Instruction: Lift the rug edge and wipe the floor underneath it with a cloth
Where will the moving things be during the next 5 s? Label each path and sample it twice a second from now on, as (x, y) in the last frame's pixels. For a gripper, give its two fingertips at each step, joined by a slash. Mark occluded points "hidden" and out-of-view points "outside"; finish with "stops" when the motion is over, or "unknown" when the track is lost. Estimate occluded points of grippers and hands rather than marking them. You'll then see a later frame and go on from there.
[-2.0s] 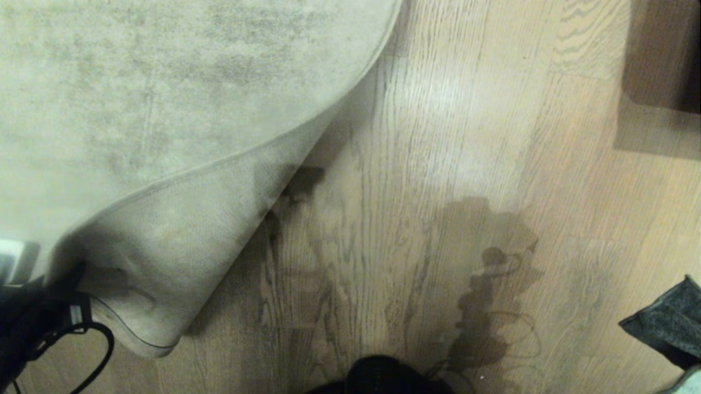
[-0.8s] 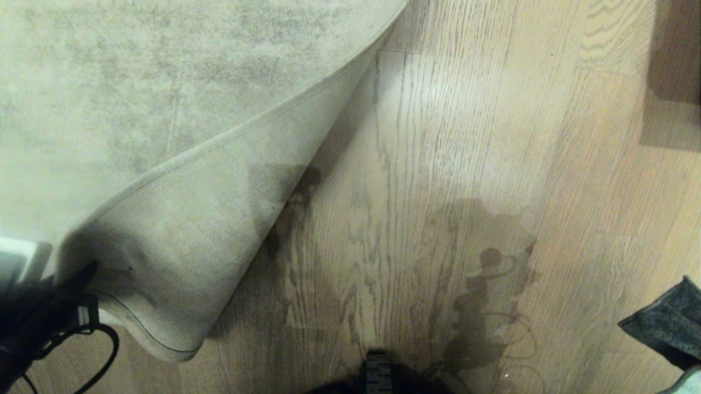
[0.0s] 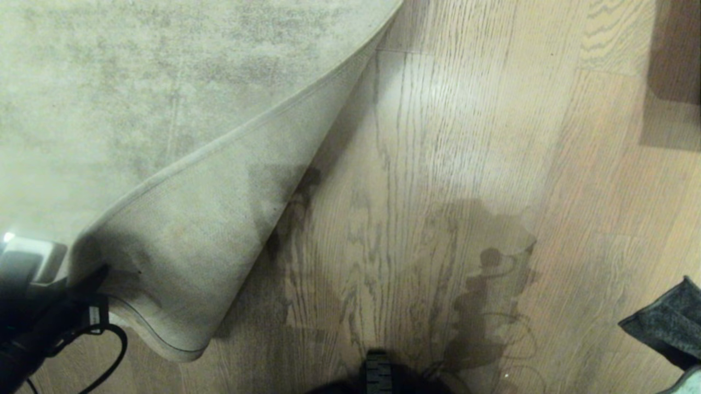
dark gray and pale blue cloth: (679, 343) (679, 343) (677, 340) (668, 334) (622, 331) (550, 314) (473, 295) (414, 287) (360, 290) (312, 294) (291, 290)
robot's left gripper: (91, 277)/(98, 277) (94, 282)/(100, 283) (94, 284)/(100, 284) (95, 285)/(102, 285) (96, 284)/(102, 284) (97, 285)/(103, 286) (98, 286)/(105, 286) stops
robot's right gripper: outside outside outside outside (627, 372)/(629, 366) (546, 330)/(546, 325) (467, 306)/(469, 301) (416, 296)/(417, 291) (356, 301)/(358, 296) (306, 309)/(309, 304) (287, 305)/(289, 300)

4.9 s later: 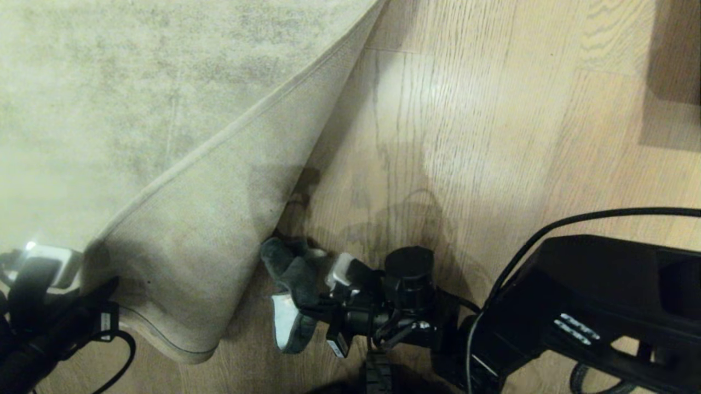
dark gray and pale blue cloth: (291, 292) (292, 283) (297, 265) (312, 229) (327, 194) (335, 198) (325, 237) (292, 292) (292, 265) (312, 224) (322, 202)
robot's right gripper: (287, 307)/(290, 302) (282, 299)/(285, 295) (288, 275)/(290, 272) (300, 231)/(303, 228) (324, 196)/(327, 194) (345, 188)/(348, 185) (308, 262)/(311, 257) (281, 319)/(284, 314) (281, 281)/(284, 277) (307, 229)/(310, 226) (317, 196)/(320, 194)

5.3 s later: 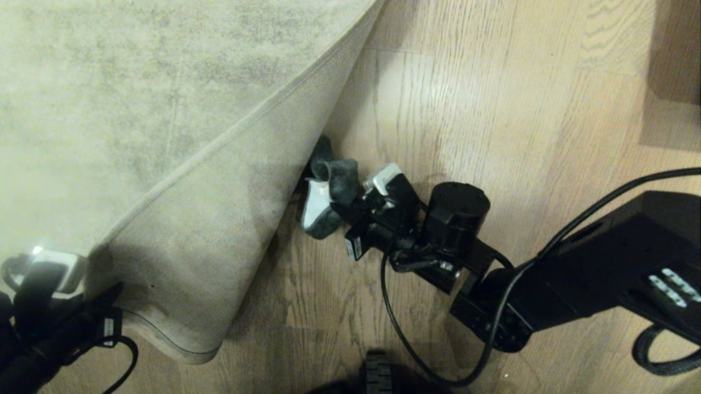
dark gray and pale blue cloth: (326, 193) (290, 251) (265, 289) (265, 281) (282, 245) (297, 213) (289, 225) (274, 295) (271, 335) (283, 299) (297, 253)
robot's right gripper: (318, 202)/(321, 199) (276, 268)/(280, 263) (249, 314)/(253, 309) (243, 307)/(246, 303) (270, 244)/(274, 241) (278, 206)/(281, 203) (258, 217)/(263, 213) (245, 336)/(249, 329) (239, 387)/(243, 380) (260, 322)/(263, 318) (279, 256)/(282, 253)

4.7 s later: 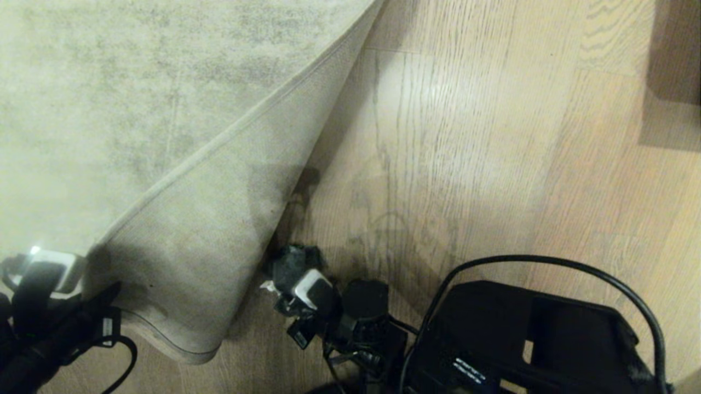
dark gray and pale blue cloth: (294, 276) (301, 234) (309, 209) (313, 227) (310, 251) (307, 275) (309, 260) (315, 229) (330, 178) (376, 147) (466, 159)
robot's right gripper: (269, 292)/(272, 288) (290, 229)/(293, 226) (295, 195)/(299, 192) (285, 250)/(289, 246) (269, 350)/(272, 344) (277, 322)/(280, 318) (303, 257)/(306, 254) (311, 225)/(314, 222) (323, 177)/(327, 175) (374, 144)/(378, 142) (468, 158)/(472, 156)

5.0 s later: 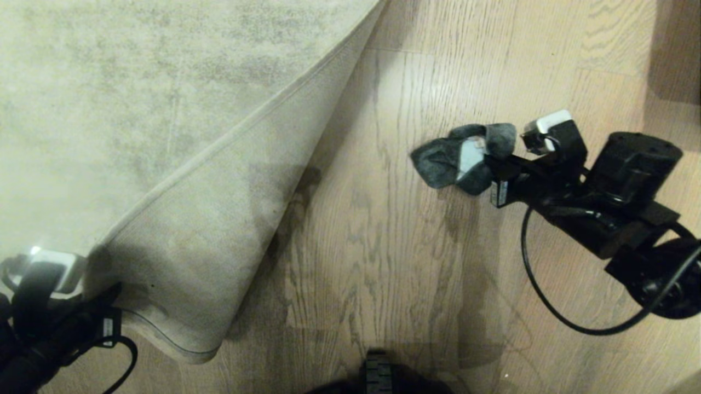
light gray rug: (165, 143) (168, 143) (170, 143) (170, 143) (170, 143) (170, 143) (171, 143) (173, 143) (173, 143) (173, 144) (185, 147)
dark gray and pale blue cloth: (466, 159) (541, 201) (616, 244) (648, 305) (651, 362) (646, 373) (654, 362) (661, 352) stops
robot's left gripper: (106, 294)/(112, 295) (109, 294)/(115, 295) (116, 293)/(122, 293) (117, 293)/(123, 294) (117, 294)/(123, 295) (119, 293)/(125, 294) (119, 291)/(125, 291) (117, 292)/(123, 292) (115, 293)/(122, 293) (115, 295)/(121, 296) (120, 312)/(126, 312)
robot's right gripper: (468, 158)/(472, 156) (529, 207)/(534, 206) (609, 259)/(615, 257) (668, 327)/(676, 326) outside outside outside outside stops

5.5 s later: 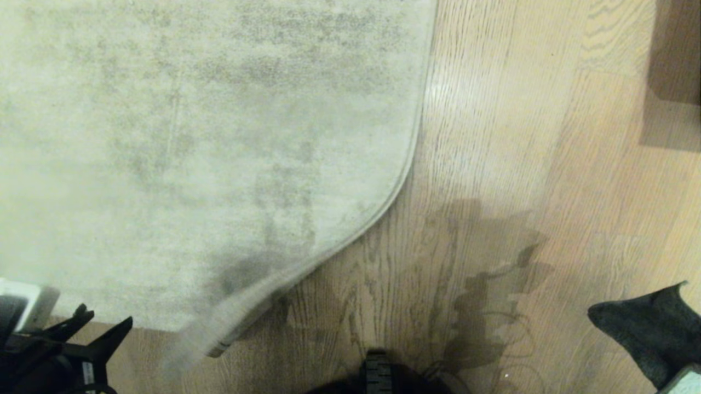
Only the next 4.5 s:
light gray rug: (198, 151) (211, 167) stops
robot's left gripper: (90, 324)/(130, 327) (60, 296)/(129, 297) (100, 318)/(137, 320) (197, 373)/(198, 374) (265, 349)/(266, 350) (340, 335)/(341, 336) (376, 347)/(377, 348) (367, 359)/(368, 360) (354, 347)/(354, 348) (353, 338)/(354, 339)

